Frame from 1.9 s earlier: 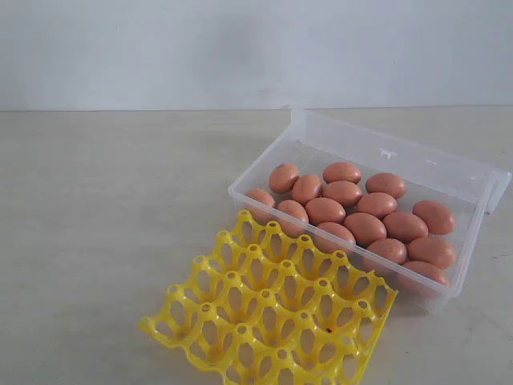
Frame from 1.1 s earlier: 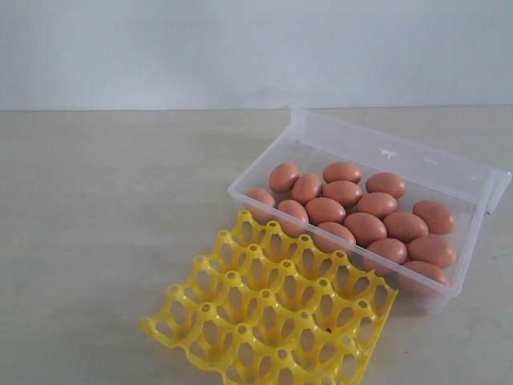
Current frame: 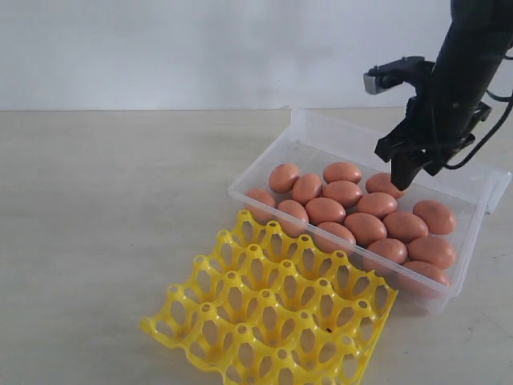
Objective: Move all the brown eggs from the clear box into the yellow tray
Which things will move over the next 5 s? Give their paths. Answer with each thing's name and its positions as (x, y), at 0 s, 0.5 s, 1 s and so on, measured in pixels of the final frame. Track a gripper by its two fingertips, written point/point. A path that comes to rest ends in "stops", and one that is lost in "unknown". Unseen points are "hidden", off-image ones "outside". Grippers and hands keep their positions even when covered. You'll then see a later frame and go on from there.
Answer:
brown egg: (434, 217) (434, 217) (436, 220) (436, 222) (432, 162) (417, 76) (339, 98) (219, 194) (154, 293) (172, 289) (167, 297)
robot's right gripper: (397, 182)/(425, 169) (407, 194)/(436, 180) (408, 219)/(436, 206) (410, 227)/(434, 217) (407, 167)/(432, 157) (372, 52)/(402, 50) (411, 36)/(452, 30) (226, 38)/(241, 53) (119, 296)/(141, 270) (141, 292)/(164, 268) (136, 304)/(158, 277)

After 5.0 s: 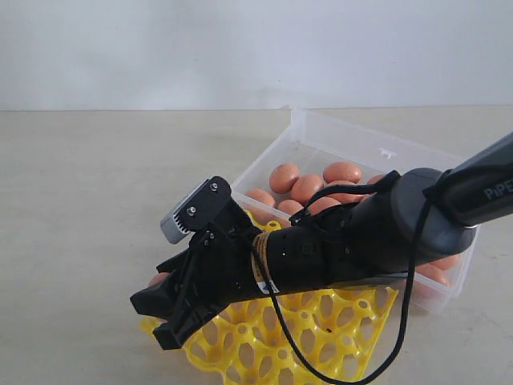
brown egg: (167, 297) (169, 308) (170, 315) stops
robot's right gripper: (136, 304)/(158, 277) (139, 305)/(161, 278) (139, 308)/(164, 277) (133, 286)/(160, 256) (291, 174)/(314, 139) (433, 157)/(472, 146) (401, 200)/(423, 184) (384, 217)/(392, 195) (389, 234)/(395, 212) (385, 242)/(394, 225) (383, 243)/(398, 228)

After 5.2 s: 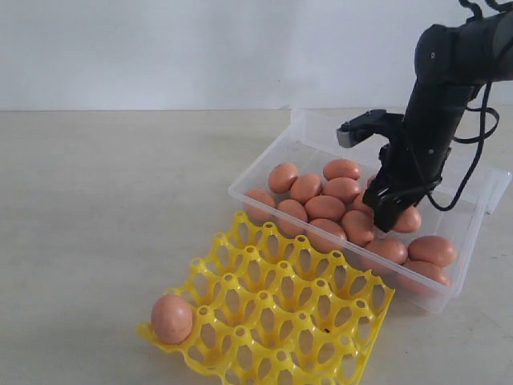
brown egg: (402, 217) (405, 120) (473, 2) (459, 95) (327, 142) (282, 195) hidden (190, 133) (187, 224) (196, 256) (194, 262)
robot's right gripper: (382, 229)/(399, 215) (380, 123)/(407, 113) outside (469, 92)/(501, 53) (306, 168)/(306, 124) (268, 197)/(294, 168) (290, 8)/(327, 23) (142, 115)/(161, 124) (177, 242)/(195, 227) (172, 280)/(191, 259) (174, 269)/(195, 251)

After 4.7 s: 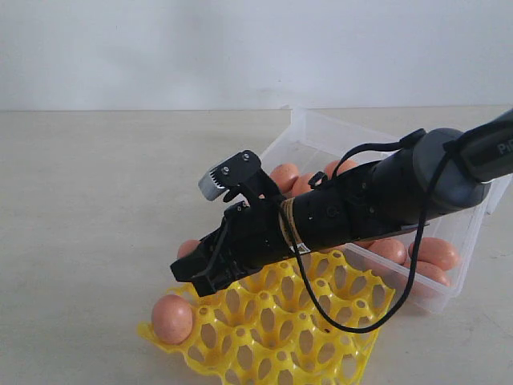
brown egg: (195, 263) (193, 261) (192, 266) (190, 271) (191, 274) (191, 277) stops
robot's right gripper: (175, 272)/(195, 253) (174, 269)/(195, 251) (171, 285)/(191, 263) (171, 285)/(191, 263) (177, 284)/(197, 262) (175, 287)/(202, 258) (176, 284)/(206, 251) (259, 112)/(272, 99) (411, 98)/(412, 98) (384, 170)/(404, 158) (378, 176)/(391, 160)

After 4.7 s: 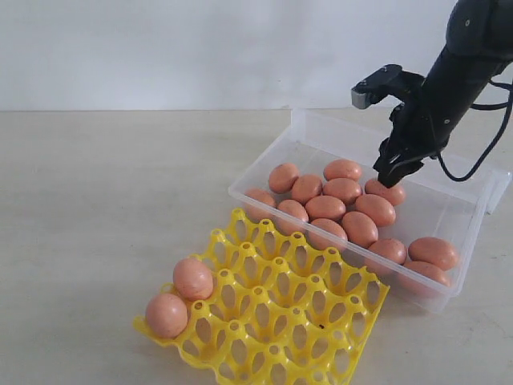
brown egg: (384, 191) (384, 191) (384, 191) (384, 191) (384, 191) (386, 192) (390, 190) (394, 179) (397, 170) hidden (246, 84)
brown egg: (374, 210) (374, 210) (374, 210) (374, 210) (374, 210) (380, 216) (389, 224) stops
robot's right gripper: (382, 182)/(397, 169) (367, 174)/(380, 160) (369, 190)/(386, 171) (353, 185)/(373, 160) (364, 173)/(385, 147) (370, 199)/(388, 173) (371, 204)/(383, 187) (367, 193)/(383, 178) (375, 171)/(400, 164) outside (191, 93)/(212, 85)

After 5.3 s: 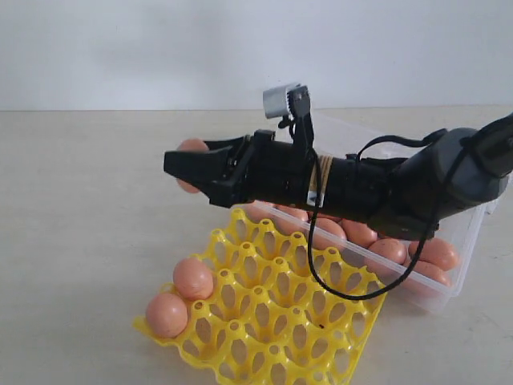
brown egg: (192, 165) (207, 228) (212, 240) (214, 247) (215, 253) (216, 257) stops
robot's right gripper: (168, 162)/(186, 153) (182, 229)/(200, 217) (189, 247)/(206, 232) (190, 254)/(206, 237) (188, 253)/(209, 232) (205, 132)/(212, 128) (416, 132)/(417, 131) (445, 191)/(446, 190) (396, 213)/(400, 210) (371, 208)/(404, 194) (371, 225)/(405, 212)

